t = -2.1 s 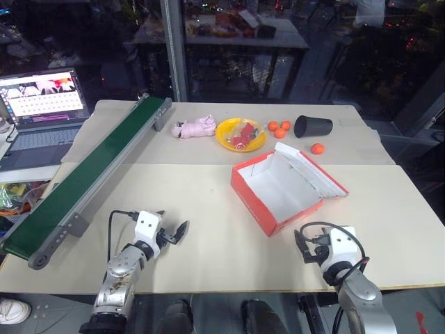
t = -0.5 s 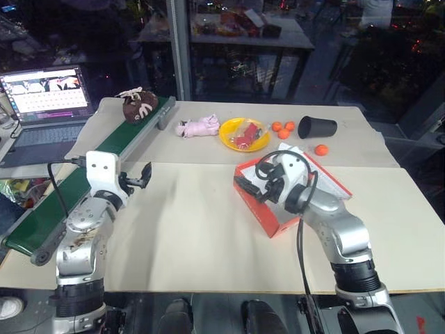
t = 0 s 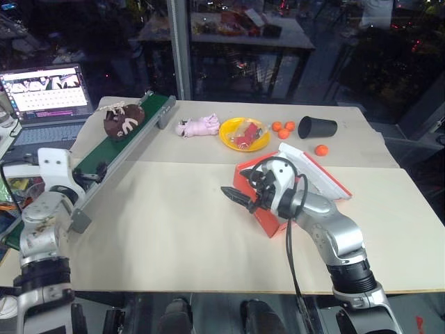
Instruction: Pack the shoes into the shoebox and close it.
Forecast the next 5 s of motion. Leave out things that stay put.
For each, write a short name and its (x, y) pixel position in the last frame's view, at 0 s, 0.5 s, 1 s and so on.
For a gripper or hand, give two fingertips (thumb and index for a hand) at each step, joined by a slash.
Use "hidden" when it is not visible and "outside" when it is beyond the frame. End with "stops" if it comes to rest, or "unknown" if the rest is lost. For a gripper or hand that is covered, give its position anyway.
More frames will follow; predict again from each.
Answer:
brown shoe with pink laces: (124, 121) (102, 140) (89, 154) (124, 140) (223, 93) (266, 96) (288, 117) (307, 152) (302, 194) (290, 196) (290, 196)
red shoebox with hinged lid: (287, 190) (288, 190) (292, 191) (297, 193) (291, 190) (291, 190) (291, 190) (292, 191) (296, 197) stops
left gripper: (71, 159)/(105, 162) (60, 164)/(89, 168) (66, 167)/(89, 174) (105, 146)/(124, 154) (200, 103)/(214, 109) (236, 107)/(251, 113) (209, 109)/(230, 115) (168, 108)/(196, 115) (170, 115)/(199, 122) (166, 118)/(196, 125) (145, 135)/(175, 140)
right gripper: (220, 187)/(240, 172) (223, 187)/(242, 172) (227, 189)/(246, 172) (232, 172)/(252, 161) (257, 100)/(276, 108) (280, 90)/(292, 94) (295, 111)/(303, 108) (312, 147)/(317, 136) (304, 185)/(310, 172) (283, 191)/(292, 176) (252, 184)/(264, 170)

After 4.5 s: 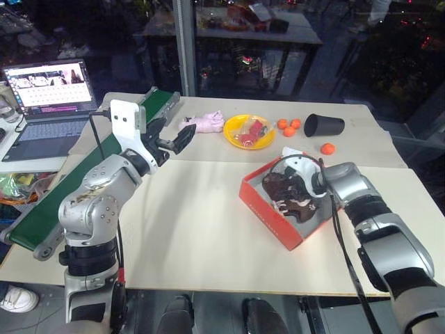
brown shoe with pink laces: hidden hidden hidden (149, 99) (133, 115) (117, 131) (92, 153) (85, 165) (93, 166) (103, 167) (90, 176)
left gripper: (166, 118)/(196, 125) (145, 135)/(175, 140) (123, 151)/(153, 155) (94, 170)/(124, 172) (77, 165)/(108, 167) (60, 159)/(91, 163) (49, 162)/(81, 166) (59, 173)/(78, 177) (77, 163)/(92, 166) (103, 145)/(117, 148) (97, 150)/(116, 153)
right gripper: (283, 191)/(292, 176) (252, 184)/(264, 170) (221, 178)/(236, 165) (194, 179)/(212, 166) (199, 193)/(215, 177) (204, 207)/(218, 188) (206, 206)/(221, 187) (208, 206)/(223, 186) (209, 205)/(225, 185) (211, 205)/(226, 184) (213, 204)/(229, 184)
human hand: outside outside outside (61, 52)/(75, 43) outside outside outside (22, 130)/(42, 131) (24, 132)/(43, 133) (29, 136)/(46, 136) (15, 142)/(35, 141)

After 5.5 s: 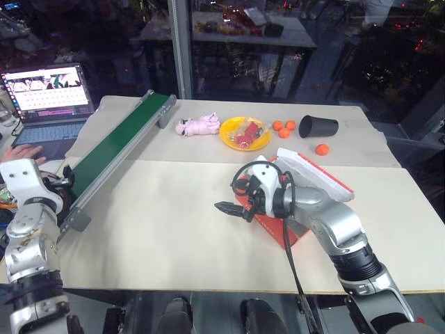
brown shoe with pink laces: (51, 200) (46, 207) (43, 214) (40, 221) (117, 118) (187, 118) (225, 115) (232, 116) (236, 116) (241, 113) (262, 119)
left gripper: (46, 171)/(68, 166) (43, 179)/(67, 177) (43, 184)/(67, 185) (43, 189)/(67, 193) (117, 92)/(132, 93) (184, 88)/(199, 91) (216, 83)/(232, 86) (223, 83)/(239, 85) (228, 83)/(245, 85) (227, 80)/(245, 82) (197, 73)/(221, 69)
right gripper: (214, 204)/(230, 184) (215, 205)/(232, 185) (217, 205)/(233, 184) (218, 205)/(235, 184) (216, 177)/(234, 163) (227, 130)/(245, 132) (241, 126)/(254, 130) (236, 132)/(249, 135) (231, 135)/(243, 134) (238, 132)/(247, 131) (263, 137)/(272, 136)
human hand: (10, 147)/(30, 145) (9, 146)/(29, 143) (8, 143)/(28, 140) (7, 141)/(27, 136) (8, 135)/(32, 135) (8, 139)/(30, 141) stops

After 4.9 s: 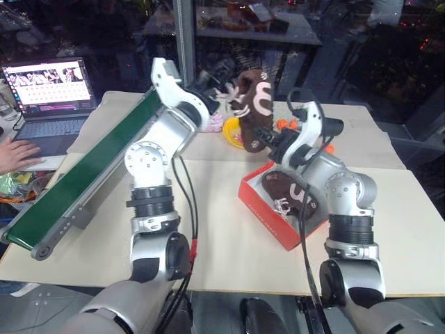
brown shoe with pink laces: (289, 196) (293, 197) (290, 195) (286, 193) (283, 204) (277, 198) (277, 195) (279, 195) (263, 193) (219, 192) (217, 203)
brown shoe with pink laces: (254, 111) (292, 150) (281, 184) (270, 207) (280, 219) (282, 213) (281, 212) (282, 214) (263, 211) (208, 207) (217, 222)
red shoebox with hinged lid: (294, 198) (297, 200) (294, 200) (291, 200) (290, 210) (287, 202) (286, 199) (288, 199) (270, 197) (220, 194) (220, 205)
left gripper: (207, 70)/(232, 63) (159, 84)/(177, 93) (161, 98)/(183, 104) (165, 113)/(189, 115) (159, 125)/(183, 123) (161, 127)/(186, 123) (183, 139)/(209, 143) (202, 155)/(224, 170) (205, 152)/(226, 168) (197, 148)/(218, 165) (180, 152)/(201, 170)
right gripper: (254, 130)/(263, 129) (300, 166)/(307, 161) (288, 198)/(295, 191) (276, 219)/(283, 212) (288, 230)/(293, 222) (289, 222)/(296, 212) (289, 208)/(300, 194) (360, 194)/(371, 179) (314, 218)/(312, 212) (248, 210)/(254, 206) (262, 205)/(269, 201)

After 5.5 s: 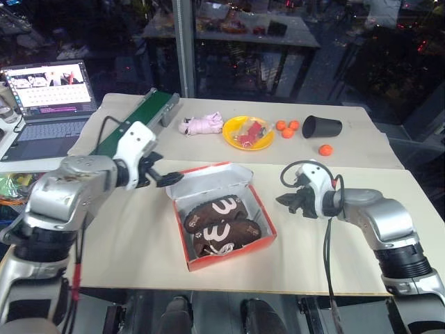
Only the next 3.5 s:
red shoebox with hinged lid: (220, 216) (221, 216) (222, 216) (222, 216) (225, 216) (226, 212) (227, 204) (230, 219)
left gripper: (163, 156)/(184, 175) (136, 168)/(159, 184) (124, 177)/(148, 189) (137, 192)/(151, 199) (157, 196)/(164, 199) (187, 182)/(193, 186) (194, 167)/(199, 172) (193, 200)/(197, 205)
right gripper: (275, 199)/(284, 196) (277, 192)/(285, 189) (281, 183)/(288, 180) (287, 181)/(294, 178) (293, 180)/(300, 177) (307, 180)/(315, 177) (316, 175)/(323, 172) (314, 172)/(321, 169)

